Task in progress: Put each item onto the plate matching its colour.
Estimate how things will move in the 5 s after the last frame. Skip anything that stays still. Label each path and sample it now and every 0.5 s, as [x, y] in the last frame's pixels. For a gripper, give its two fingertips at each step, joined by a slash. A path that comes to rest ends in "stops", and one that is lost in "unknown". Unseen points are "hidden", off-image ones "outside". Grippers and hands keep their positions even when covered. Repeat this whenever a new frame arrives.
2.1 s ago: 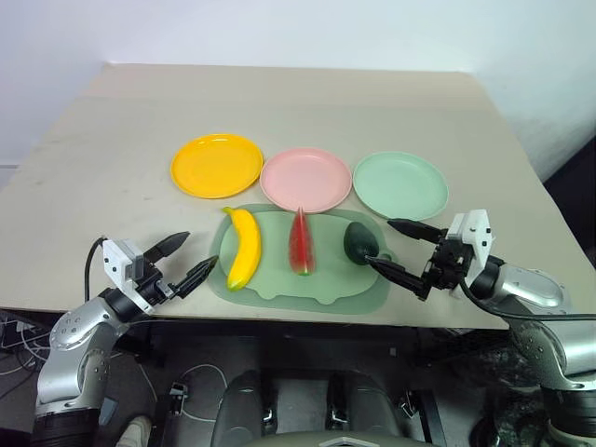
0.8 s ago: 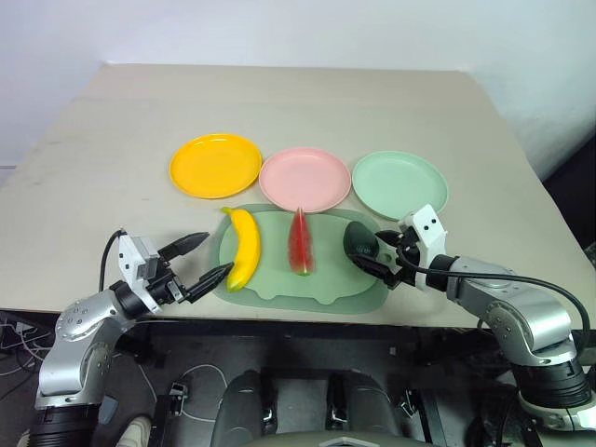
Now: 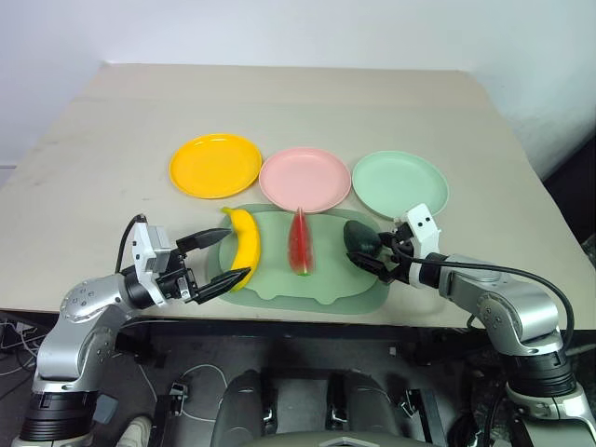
dark green avocado: [363, 240] [377, 209] [402, 157] [397, 177] [398, 177] [400, 179] [400, 178] [400, 177] [400, 177] hidden hidden
red watermelon slice: [300, 244] [300, 244] [300, 244] [300, 244] [300, 244] [300, 244] [297, 245] [292, 246] [292, 247] [291, 197] [293, 172]
right gripper: [373, 236]/[346, 253] [386, 208]/[360, 221] [409, 156]/[383, 166] [409, 171]/[383, 184] [407, 179]/[374, 196] [333, 210]/[307, 224] [305, 231]/[278, 244] [301, 243]/[278, 259] [299, 241]/[282, 258] [297, 194]/[280, 208] [302, 160]/[280, 173]

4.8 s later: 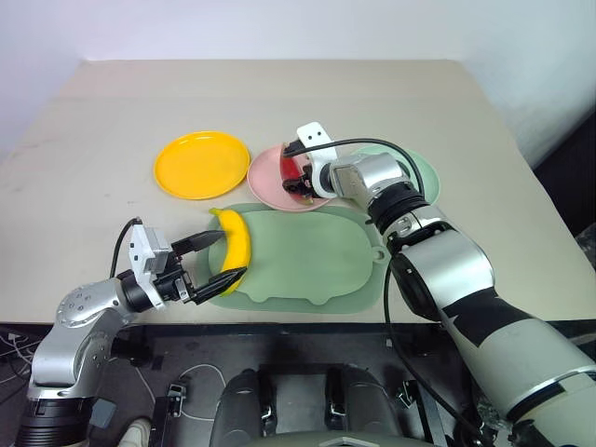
red watermelon slice: [293, 175] [292, 169] [300, 170] [306, 173] stops
yellow banana: [237, 250] [237, 250] [237, 250] [243, 249] [243, 249] [243, 249] [243, 249] [245, 234] [211, 201] [195, 173] [197, 165]
left gripper: [225, 233]/[248, 268] [219, 229]/[243, 264] [214, 222]/[241, 254] [219, 214]/[250, 239] [223, 212]/[261, 224] [220, 224]/[257, 237] [226, 229]/[258, 235] [232, 222]/[260, 223] [199, 195]/[226, 194] [184, 169]/[209, 168] [187, 157]/[217, 157]
right gripper: [299, 173]/[282, 185] [306, 140]/[277, 154] [322, 157]/[292, 184] [343, 200]/[317, 237] [344, 206]/[320, 245] [351, 201]/[327, 239] [357, 202]/[332, 238] [361, 204]/[335, 238] [358, 199]/[331, 233] [357, 194]/[330, 228] [360, 192]/[333, 225]

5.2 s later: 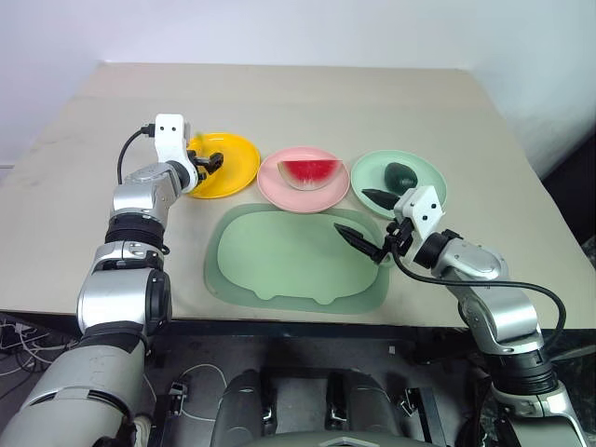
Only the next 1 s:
left gripper: [189, 156]/[223, 156] [204, 180]/[236, 194] [220, 206]/[246, 234]
right gripper: [361, 191]/[333, 223] [369, 194]/[340, 225] [376, 196]/[346, 226]

